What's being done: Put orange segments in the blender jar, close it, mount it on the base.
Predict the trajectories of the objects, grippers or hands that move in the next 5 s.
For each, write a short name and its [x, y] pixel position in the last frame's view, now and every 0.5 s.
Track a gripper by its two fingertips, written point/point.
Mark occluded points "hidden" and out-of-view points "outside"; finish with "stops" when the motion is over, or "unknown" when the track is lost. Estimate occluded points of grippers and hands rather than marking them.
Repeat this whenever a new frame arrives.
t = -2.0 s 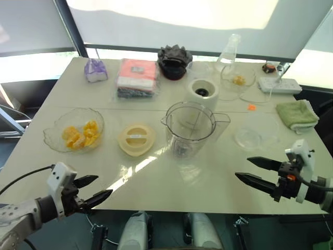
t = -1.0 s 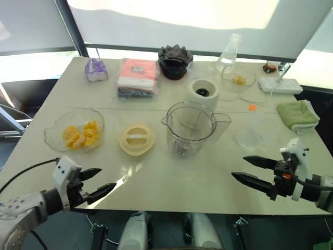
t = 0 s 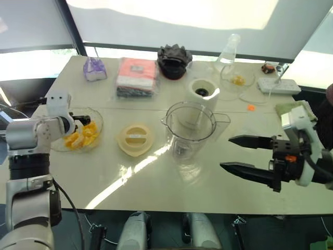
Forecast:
peeled orange segment: [89, 130] [93, 127] [95, 127] [93, 127] [92, 129] [93, 129] [94, 128] [94, 128] [77, 112] [92, 92] [165, 63]
left gripper: [87, 118]/[91, 120] [91, 121]/[96, 124] [94, 122]/[101, 124] [93, 127]/[102, 132] [72, 112]/[77, 124] [80, 116]/[86, 126] [88, 120]/[96, 127] [95, 124]/[106, 128] [79, 107]/[86, 116] [95, 84]/[96, 87] [169, 54]/[171, 58]
right gripper: [228, 140]/[220, 164] [230, 139]/[222, 164] [232, 137]/[224, 163] [232, 137]/[223, 162] [231, 138]/[222, 160] [231, 137]/[222, 159] [231, 137]/[222, 158] [232, 136]/[222, 157] [231, 135]/[221, 156] [230, 134]/[219, 154] [238, 134]/[223, 151]

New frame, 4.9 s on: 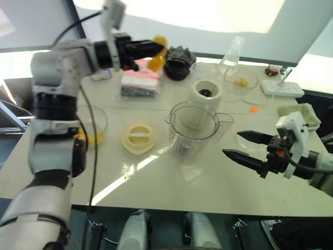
peeled orange segment: [158, 54] [193, 99] [191, 115] [190, 131] [189, 143] stops
clear plastic measuring cup: [257, 134] [254, 133] [254, 133] [254, 133] [254, 133] [254, 132] [254, 130] [268, 105] [242, 70] [223, 69] [213, 76]
clear blender jar: [192, 132] [189, 131] stops
left gripper: [162, 44]/[164, 48] [198, 93]/[200, 96] [185, 89]/[191, 99] [172, 85]/[181, 102] [159, 84]/[171, 107] [155, 81]/[168, 103] [152, 81]/[166, 103] [145, 83]/[159, 104] [136, 87]/[149, 108] [133, 91]/[147, 111] [132, 93]/[146, 113]
right gripper: [237, 133]/[222, 150] [245, 137]/[227, 153] [263, 138]/[244, 148] [281, 140]/[261, 143] [292, 140]/[271, 139] [287, 137]/[268, 140] [278, 134]/[271, 136] [293, 108]/[288, 110] [269, 59]/[265, 64] [249, 49]/[245, 54] [237, 50]/[232, 56]

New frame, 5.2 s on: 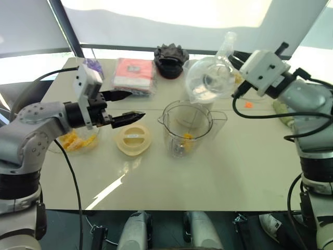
clear plastic measuring cup: [210, 79] [208, 82] [207, 82] [207, 82] [239, 78] [282, 104] [277, 117] [267, 124] [258, 132] [260, 133] [262, 134]
left gripper: [132, 93]/[146, 114] [131, 93]/[145, 113] [132, 93]/[145, 113] [132, 94]/[146, 114] [133, 93]/[147, 111] [135, 92]/[149, 109] [132, 91]/[147, 108] [132, 92]/[146, 109] [131, 93]/[146, 109] [127, 96]/[141, 111] [127, 101]/[137, 117]
right gripper: [233, 51]/[228, 57] [228, 51]/[225, 57] [228, 48]/[225, 55] [227, 47]/[225, 55] [265, 62]/[260, 66] [309, 107]/[304, 109] [301, 121]/[293, 124] [290, 129]/[278, 134] [279, 137]/[264, 144] [292, 137]/[281, 145] [307, 131]/[301, 139]

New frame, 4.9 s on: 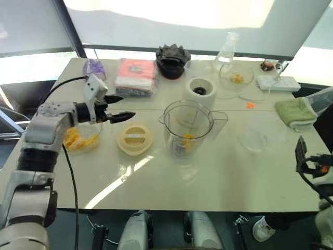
pale yellow blender lid: [135, 139] [137, 139] [137, 139] [136, 135] [134, 115] [133, 96] [163, 91] [196, 103] [199, 117] [196, 120] [193, 121]
clear blender jar: [187, 131] [190, 131] [192, 132] [191, 132] [192, 132] [194, 132] [194, 132] [194, 133] [194, 132] [193, 132] [190, 133]
left gripper: [124, 98]/[136, 114] [138, 113]/[142, 131] [138, 123]/[140, 141] [138, 122]/[141, 137] [136, 106]/[138, 117] [134, 90]/[136, 96] [166, 83]/[167, 93] [201, 94]/[200, 105] [204, 108]/[203, 119] [202, 111]/[200, 121] [198, 114]/[197, 123]
right gripper: [301, 136]/[298, 145] [314, 117]/[296, 123] [263, 129]/[239, 146] [232, 151]/[213, 171] [230, 151]/[211, 169] [228, 150]/[210, 167] [230, 143]/[210, 157] [234, 135]/[212, 147] [235, 134]/[212, 143] [234, 132]/[211, 139] [229, 126]/[208, 135]

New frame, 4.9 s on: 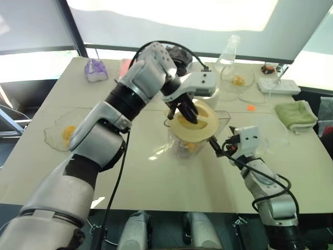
peeled orange segment: [190, 144] [191, 145] [191, 146] [194, 146] [193, 145] [206, 115] [220, 85] [225, 66] [213, 74] [209, 83] [208, 87]
pale yellow blender lid: [193, 121] [192, 122] [192, 122] [194, 122] [193, 121] [217, 78] [241, 35] [249, 7] [232, 19] [220, 33] [217, 37]
clear blender jar: [190, 133] [190, 133] [190, 133] [192, 133] [190, 133] [209, 98] [227, 62] [234, 41] [219, 53] [211, 64] [210, 67]
left gripper: [198, 114]/[197, 123] [197, 115]/[197, 123] [196, 115]/[197, 123] [198, 114]/[200, 121] [193, 110]/[199, 124] [177, 102]/[185, 114] [161, 94]/[172, 103] [158, 89]/[170, 96] [154, 99]/[166, 108] [153, 104]/[165, 114] [153, 106]/[164, 116]
right gripper: [229, 126]/[208, 135] [225, 127]/[210, 134] [220, 127]/[212, 133] [221, 128]/[214, 132] [220, 127]/[213, 132] [240, 93]/[234, 98] [261, 59]/[255, 64] [266, 40]/[260, 44] [249, 51]/[243, 55] [241, 59]/[235, 63] [241, 63]/[233, 67]

